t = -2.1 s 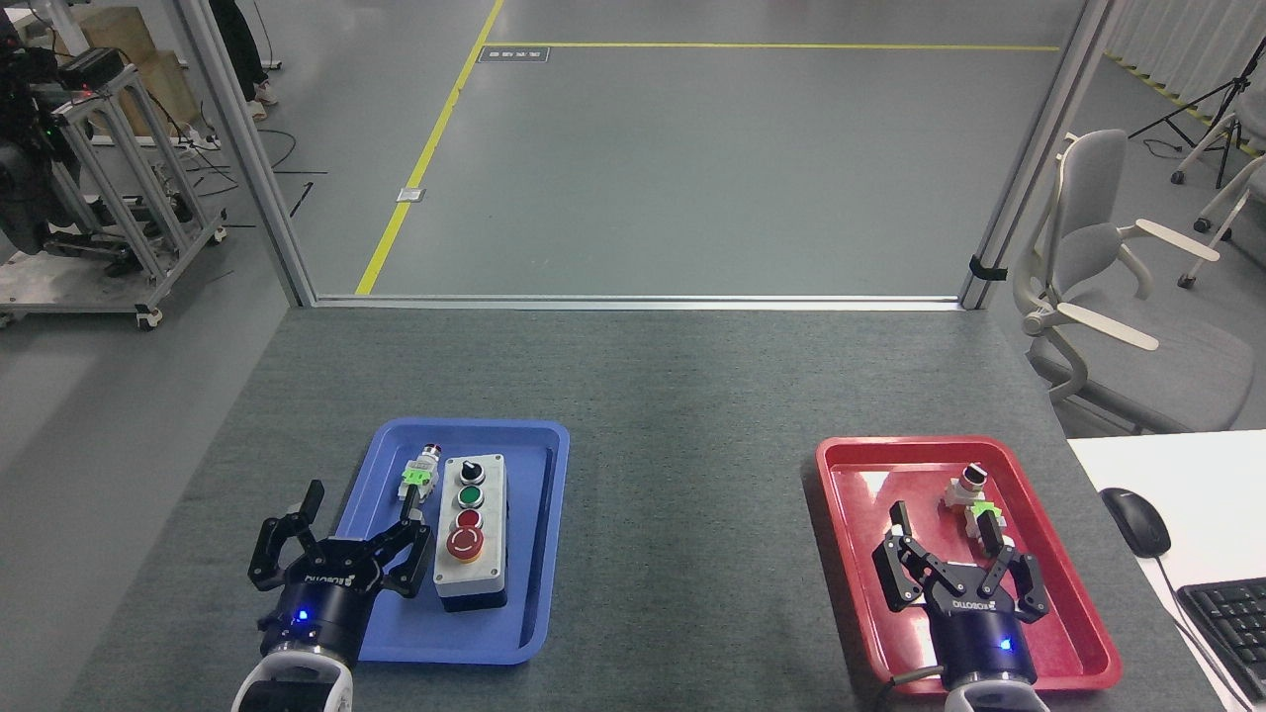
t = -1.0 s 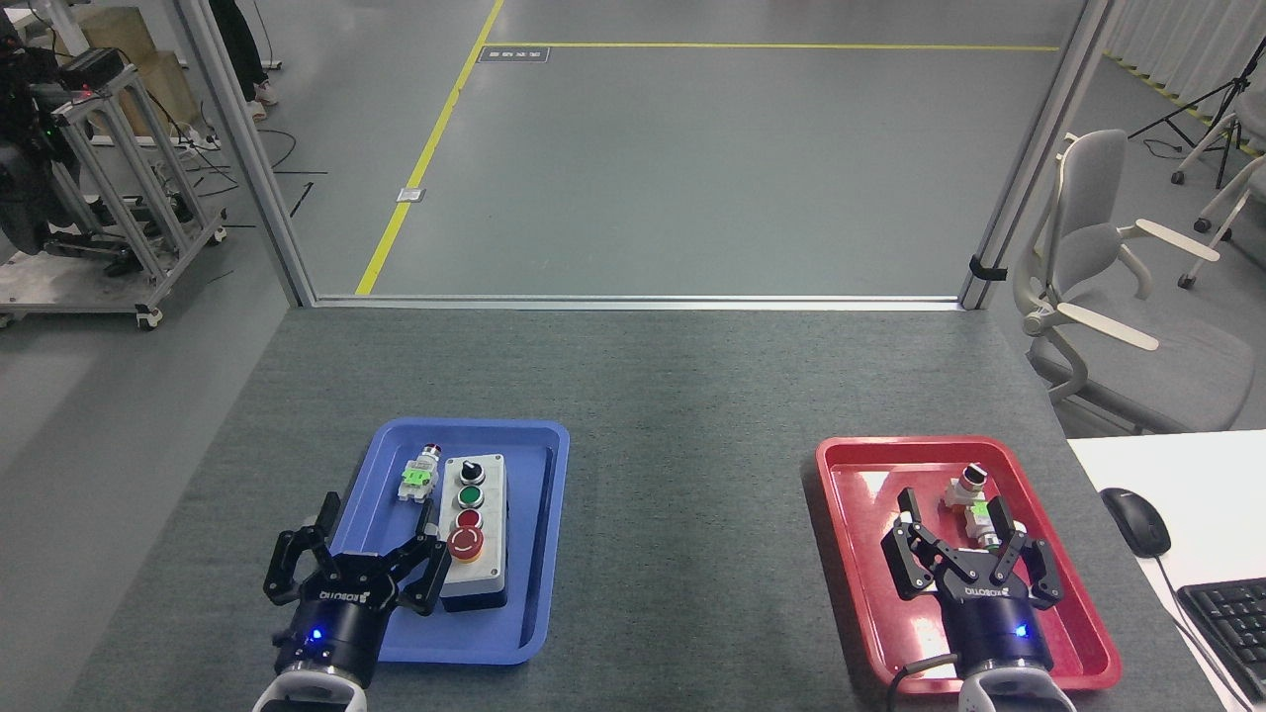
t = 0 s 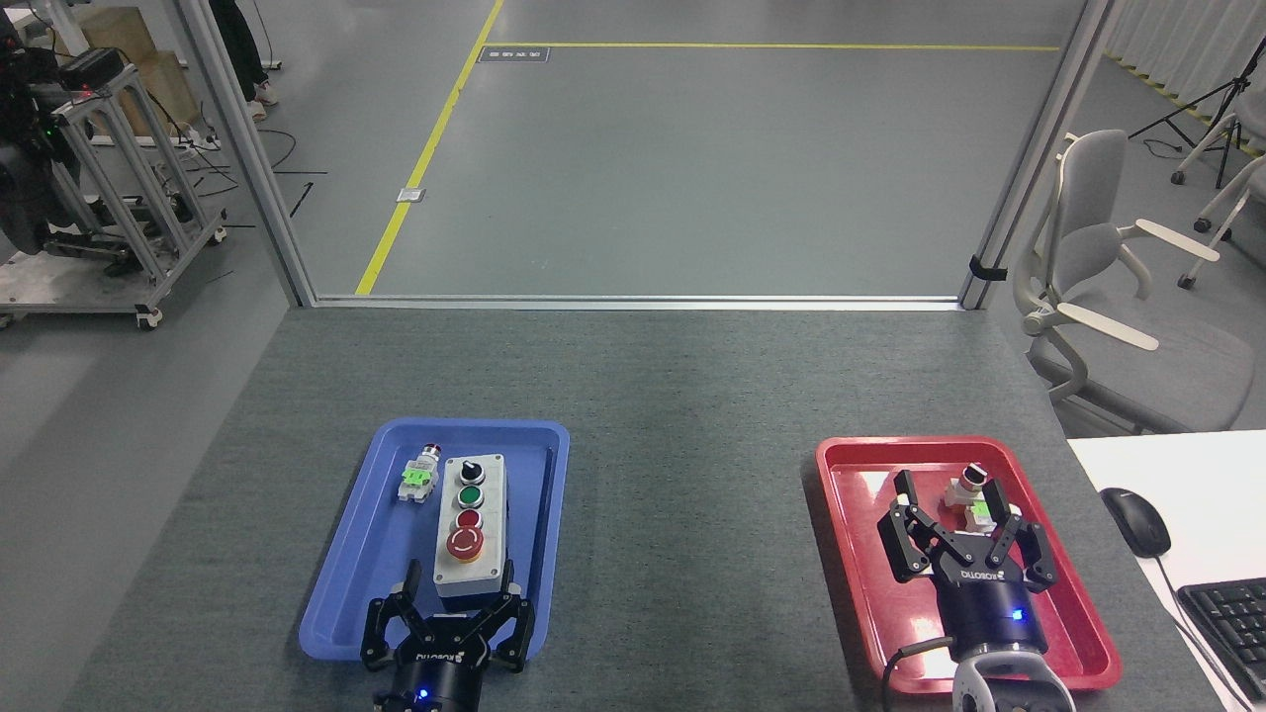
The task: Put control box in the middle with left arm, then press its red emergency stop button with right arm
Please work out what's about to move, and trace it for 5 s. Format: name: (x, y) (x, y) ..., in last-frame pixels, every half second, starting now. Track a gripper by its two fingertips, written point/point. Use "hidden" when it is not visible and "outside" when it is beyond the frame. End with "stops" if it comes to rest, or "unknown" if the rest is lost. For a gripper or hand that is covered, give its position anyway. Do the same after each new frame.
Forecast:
grey push-button control box: (471, 530) (471, 530) (471, 530) (472, 528) (483, 509) (534, 476) (619, 464) (648, 488) (652, 515) (657, 541) (641, 552)
robot's left gripper: (412, 561)/(497, 558) (422, 569)/(504, 567) (427, 572)/(507, 570) (435, 557)/(507, 556) (473, 537)/(478, 537) (508, 499)/(508, 499) (624, 478)/(624, 478) (653, 518)/(653, 518) (648, 536)/(648, 536) (653, 563)/(653, 563) (638, 576)/(638, 576)

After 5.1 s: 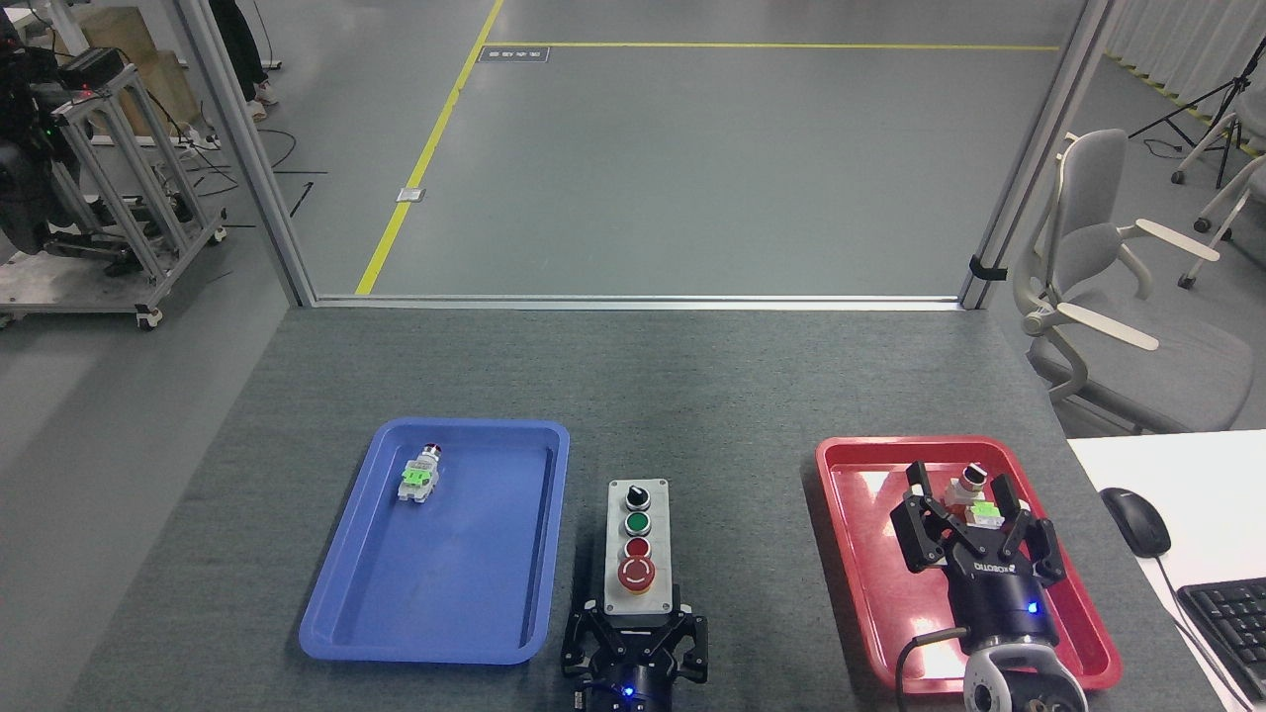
robot's left gripper: (634, 578)/(634, 578) (593, 590)/(671, 588) (598, 584)/(678, 583) (611, 569)/(693, 567) (541, 530)/(626, 525) (347, 451)/(428, 445) (247, 431)/(320, 433) (205, 452)/(280, 450) (219, 448)/(292, 448) (271, 468)/(349, 463) (323, 482)/(399, 476)
robot's right gripper: (995, 472)/(916, 462) (996, 471)/(917, 462) (996, 471)/(917, 461) (995, 471)/(919, 461) (957, 422)/(957, 422) (754, 445)/(754, 445) (654, 520)/(654, 520) (649, 535)/(649, 535) (633, 560)/(633, 560) (636, 572)/(636, 572) (741, 448)/(693, 459)

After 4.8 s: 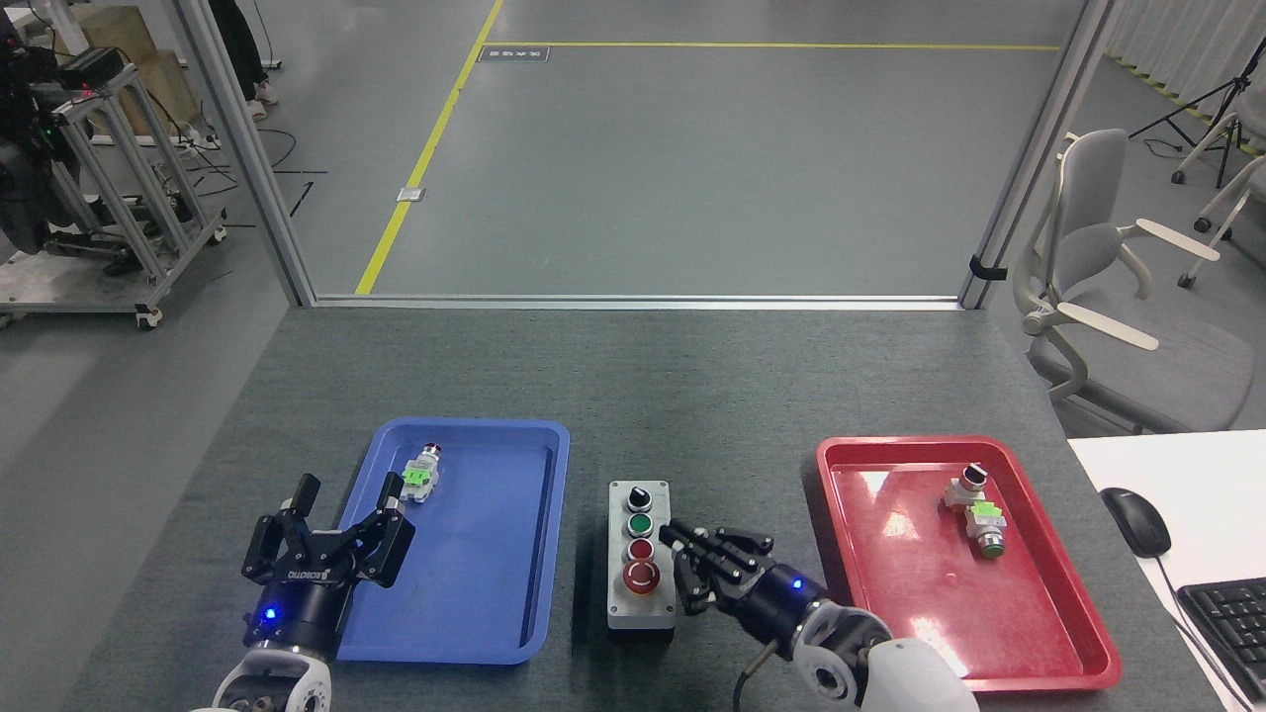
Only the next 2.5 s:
robot's left gripper: (309, 475)/(386, 471) (328, 482)/(403, 476) (324, 483)/(402, 479) (330, 485)/(408, 477) stops
robot's right gripper: (697, 516)/(644, 550) (841, 412)/(795, 412) (945, 442)/(877, 440) (989, 467)/(913, 468) (1002, 467)/(926, 465) (969, 491)/(894, 489)

